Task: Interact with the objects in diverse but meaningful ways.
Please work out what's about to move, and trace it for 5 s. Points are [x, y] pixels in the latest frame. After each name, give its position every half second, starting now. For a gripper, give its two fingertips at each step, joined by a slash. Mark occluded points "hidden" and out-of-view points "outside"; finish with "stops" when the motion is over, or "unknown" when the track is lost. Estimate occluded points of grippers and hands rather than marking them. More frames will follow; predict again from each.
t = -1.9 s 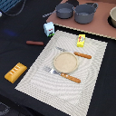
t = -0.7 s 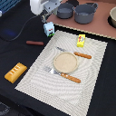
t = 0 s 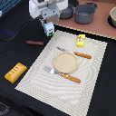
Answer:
light blue milk carton: [49, 29] [49, 29] [49, 29] [49, 29] [49, 29] [49, 29] [50, 28] [52, 26] [56, 22] [60, 22] [62, 27]
robot gripper: [43, 26]/[57, 21] [44, 31]/[58, 26] [45, 35]/[58, 30] [44, 35]/[58, 31] [43, 33]/[57, 29] [43, 31]/[57, 27] [45, 29]/[56, 26] [47, 27]/[56, 25] [51, 22]/[62, 21] [54, 22]/[66, 21] [56, 27]/[68, 27]

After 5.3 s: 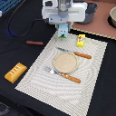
light blue milk carton: [63, 31] [64, 33] [64, 36] stops
robot gripper: [57, 30]/[69, 31] [58, 30]/[71, 31] [58, 31]/[74, 31] [57, 24]/[74, 25] [52, 22]/[69, 21] [47, 25]/[63, 20] [44, 29]/[56, 20] [41, 33]/[50, 22] [38, 37]/[44, 25] [36, 42]/[41, 30] [35, 47]/[40, 35]

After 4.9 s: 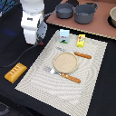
brown sausage: [35, 43] [35, 43] hidden hidden [33, 46] [34, 42] [37, 43] [42, 46] [48, 44] [53, 47] [58, 49]
robot gripper: [35, 46]/[40, 34] [35, 49]/[40, 37] [35, 50]/[39, 39] [34, 50]/[38, 41] [34, 48]/[36, 44] [35, 45]/[37, 41] [37, 48]/[41, 43] [42, 51]/[46, 47] [48, 50]/[53, 46] [53, 53]/[58, 49] [58, 55]/[63, 51]

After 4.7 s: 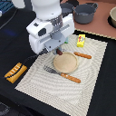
brown sausage: [55, 48] [60, 49] [63, 52] [66, 55] [66, 58] [66, 61] stops
robot gripper: [55, 55]/[61, 51] [59, 55]/[65, 51] [62, 58]/[68, 54] [65, 60]/[71, 56] [66, 63]/[72, 59] [65, 66]/[73, 62] [65, 64]/[81, 56] [74, 50]/[91, 41] [79, 40]/[96, 32] [78, 34]/[97, 32] [77, 33]/[96, 33]

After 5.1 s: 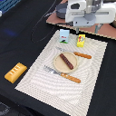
yellow butter box: [81, 41] [81, 41] [81, 41] [81, 41] [81, 41] [83, 40] [87, 37] [89, 34] [90, 30] [89, 29] [81, 38]
robot gripper: [77, 34]/[96, 33] [75, 36]/[93, 37] [73, 39]/[90, 40] [72, 42]/[88, 44] [73, 43]/[87, 45] [76, 43]/[88, 44] [82, 40]/[92, 41] [84, 37]/[94, 38] [84, 33]/[95, 34] [82, 32]/[95, 33] [74, 41]/[87, 43]

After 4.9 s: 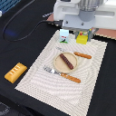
yellow butter box: [83, 36] [73, 47] [63, 59] [55, 70] [52, 78] [54, 83] hidden hidden hidden hidden [54, 90]
robot gripper: [76, 39]/[89, 41] [66, 49]/[80, 52] [56, 61]/[70, 63] [48, 72]/[62, 72] [46, 81]/[58, 77] [49, 86]/[60, 81] [50, 91]/[60, 86] [49, 92]/[63, 84] [48, 92]/[67, 80] [47, 90]/[69, 77] [46, 88]/[69, 75]

